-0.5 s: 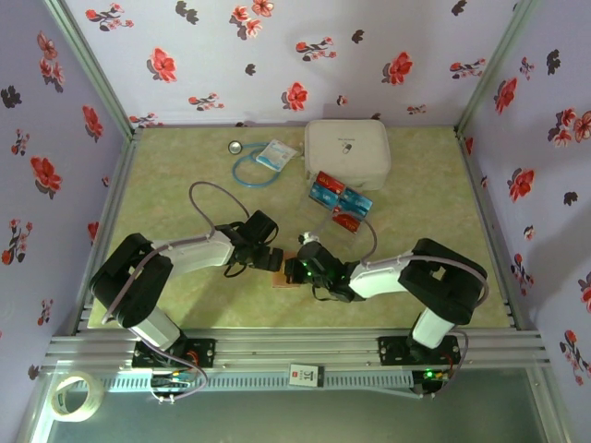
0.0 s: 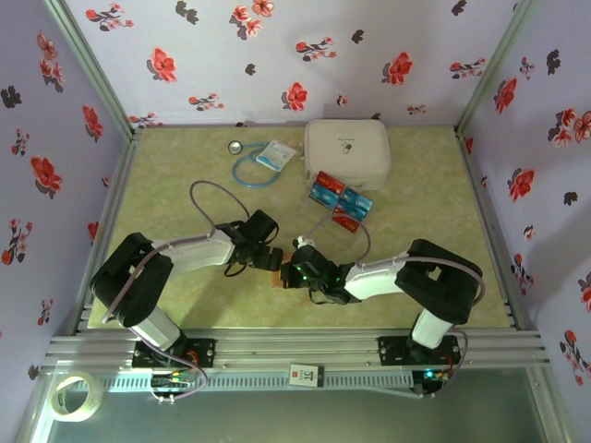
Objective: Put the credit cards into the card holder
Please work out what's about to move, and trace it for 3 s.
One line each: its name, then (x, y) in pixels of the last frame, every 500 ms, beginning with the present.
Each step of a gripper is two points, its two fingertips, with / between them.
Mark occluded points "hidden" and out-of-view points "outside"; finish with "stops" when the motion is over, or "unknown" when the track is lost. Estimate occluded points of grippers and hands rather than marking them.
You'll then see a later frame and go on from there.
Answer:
robot's left gripper: (243, 255)/(274, 261) (231, 223)/(263, 223) (190, 197)/(224, 191) (142, 204)/(177, 194) (150, 212)/(183, 205) (163, 207)/(195, 205) (163, 207)/(195, 204)
robot's right gripper: (283, 271)/(284, 271) (273, 269)/(289, 267) (350, 194)/(380, 203) (421, 203)/(452, 220) (411, 206)/(442, 218) (400, 201)/(430, 208) (401, 200)/(431, 207)

